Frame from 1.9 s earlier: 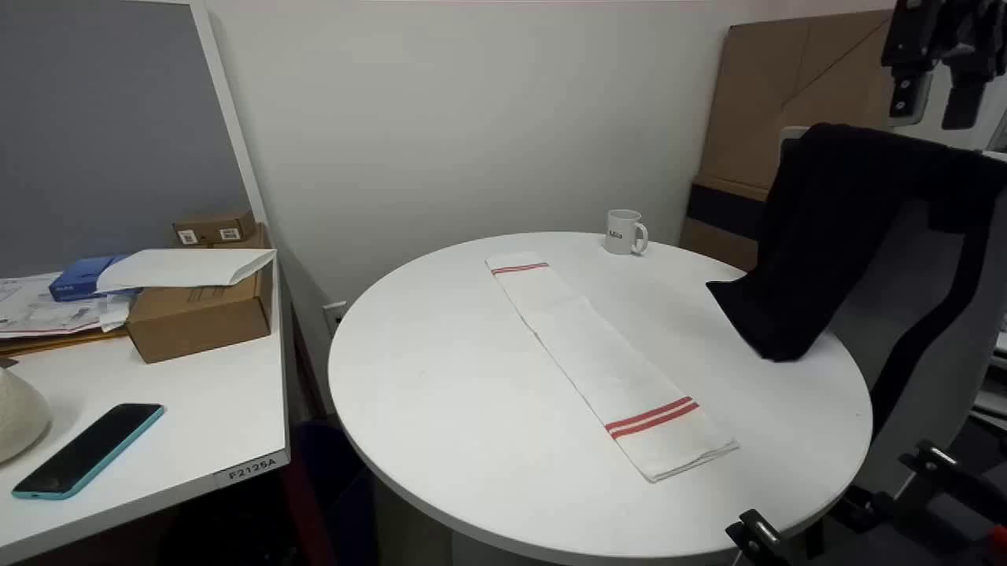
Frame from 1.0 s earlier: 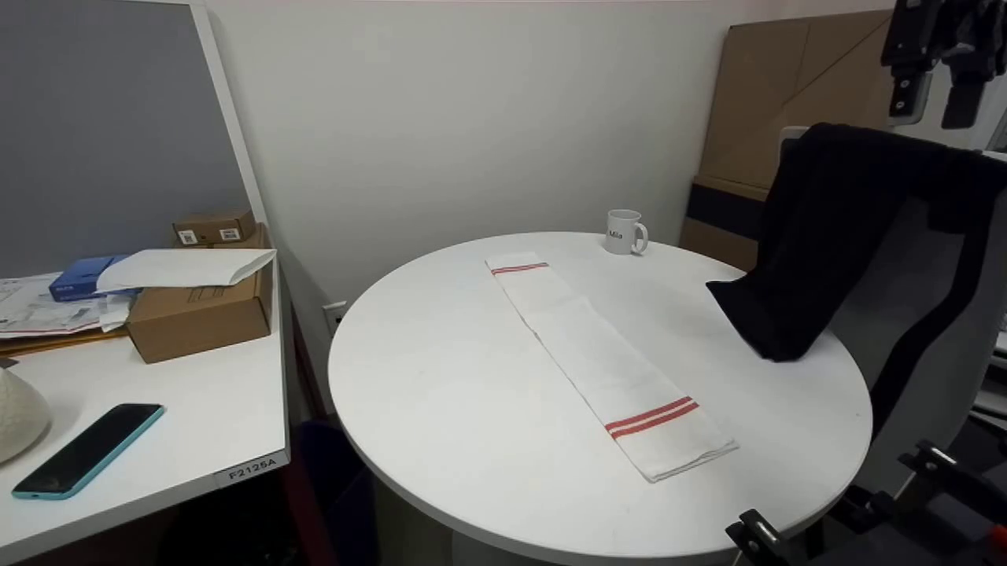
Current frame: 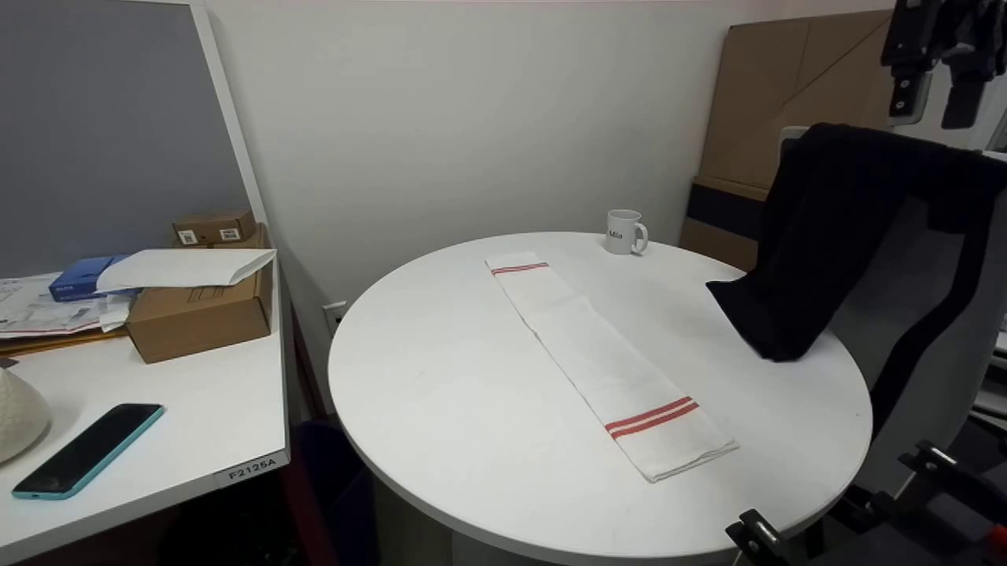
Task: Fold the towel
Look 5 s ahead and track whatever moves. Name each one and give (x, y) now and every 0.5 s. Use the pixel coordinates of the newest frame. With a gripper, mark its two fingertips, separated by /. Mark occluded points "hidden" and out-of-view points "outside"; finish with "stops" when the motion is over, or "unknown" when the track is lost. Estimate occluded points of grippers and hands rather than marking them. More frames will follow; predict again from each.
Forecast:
gripper: (958, 126)/(907, 125) (927, 147)/(858, 134) (869, 207)/(778, 184) (816, 255)/(730, 227) (766, 305)/(697, 272) (742, 369)/(677, 334) (730, 411)/(668, 376) (729, 454)/(665, 417) (724, 459)/(669, 427) (704, 447)/(685, 436) (688, 420)/(688, 420)

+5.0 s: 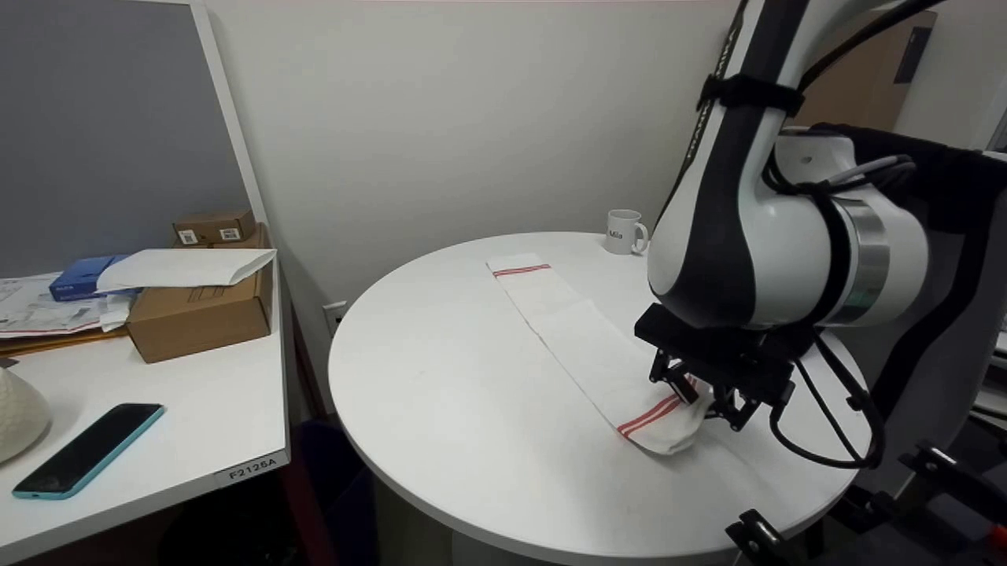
white towel with red stripes: (599, 354) (586, 320) (577, 302) (568, 286) (572, 260) (590, 224) (618, 174) (657, 175) (664, 154) (656, 133) (661, 169)
gripper: (688, 420)/(688, 420) (666, 330)/(666, 330) (621, 272)/(621, 272) (600, 248)/(600, 248) (604, 200)/(604, 200) (620, 138)/(620, 138) (648, 53)/(648, 53) (694, 43)/(694, 43) (705, 1)/(705, 1) outside (699, 46)/(699, 46)

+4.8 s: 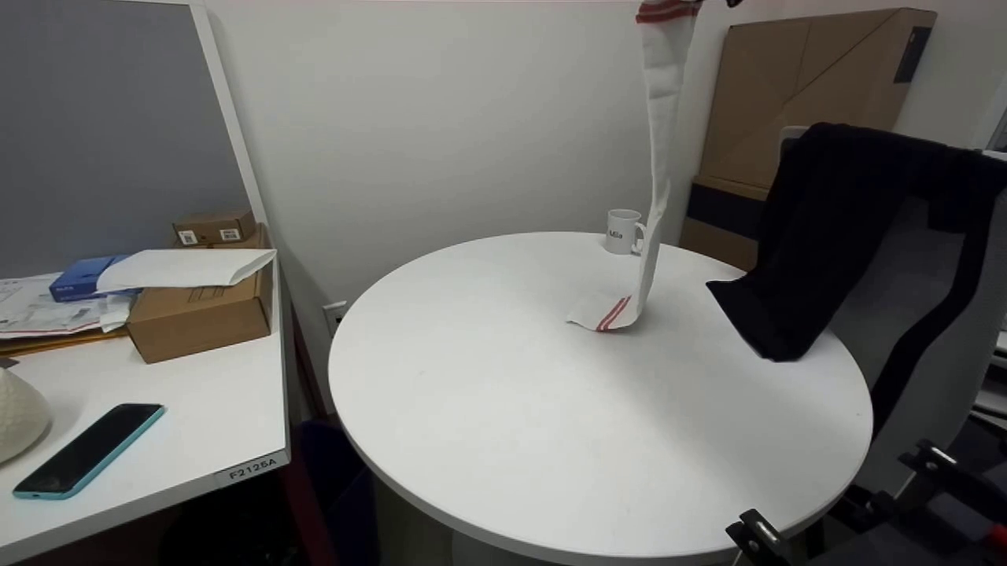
white towel with red stripes: (655, 151) (672, 195) (664, 212) (637, 222) (620, 254) (607, 262) (603, 267) (606, 286) (614, 288) (622, 288) (630, 288)
gripper: (681, 15)/(681, 15) (714, 78)/(714, 78) (685, 87)/(685, 87) (638, 90)/(638, 90) (627, 157)/(627, 157) (577, 165)/(577, 165) (570, 163)/(570, 163) (576, 201)/(576, 201) (605, 205)/(605, 205) (653, 211)/(653, 211) (682, 233)/(682, 233)

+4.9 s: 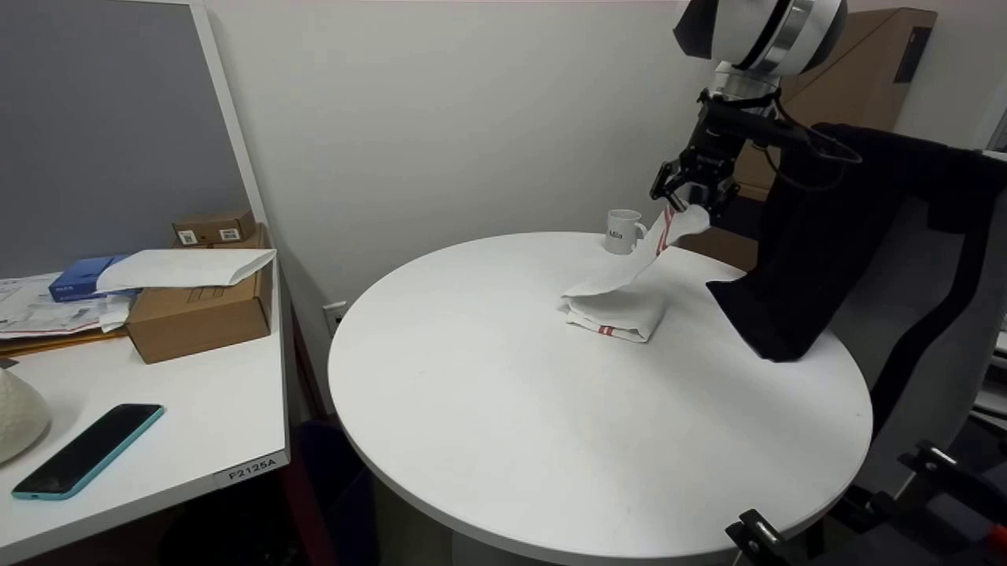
white towel with red stripes: (629, 288) (637, 292) (645, 296) (635, 303) (629, 307) stops
gripper: (678, 229)/(678, 229) (709, 257)/(709, 257) (711, 260)/(711, 260) (672, 283)/(672, 283) (659, 284)/(659, 284) (646, 272)/(646, 272) (631, 282)/(629, 282) (621, 282)/(616, 280) (630, 283)/(602, 273) (642, 259)/(600, 243) (684, 255)/(632, 244)

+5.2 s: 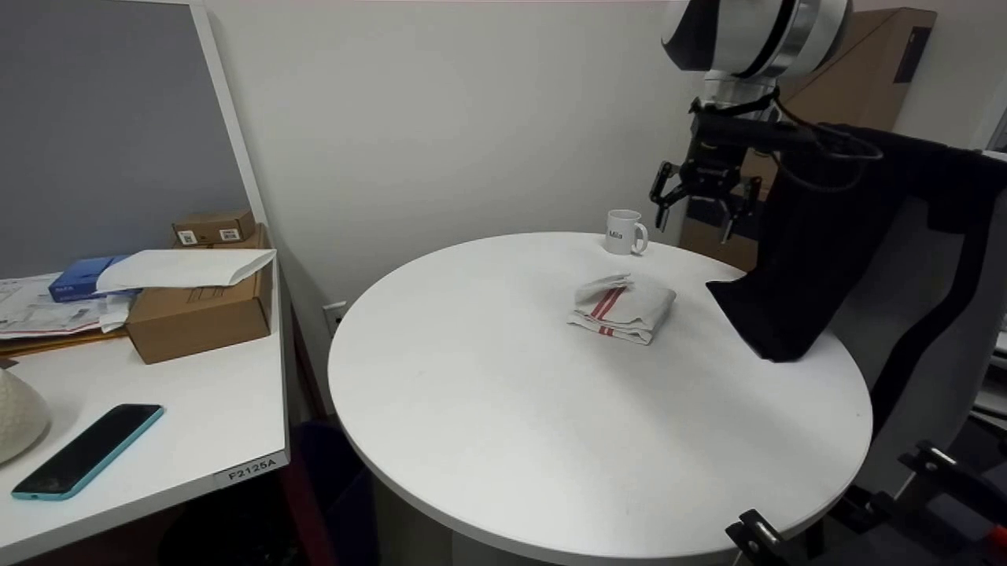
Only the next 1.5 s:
gripper: (721, 242)/(664, 234) (751, 244)/(687, 243) stops

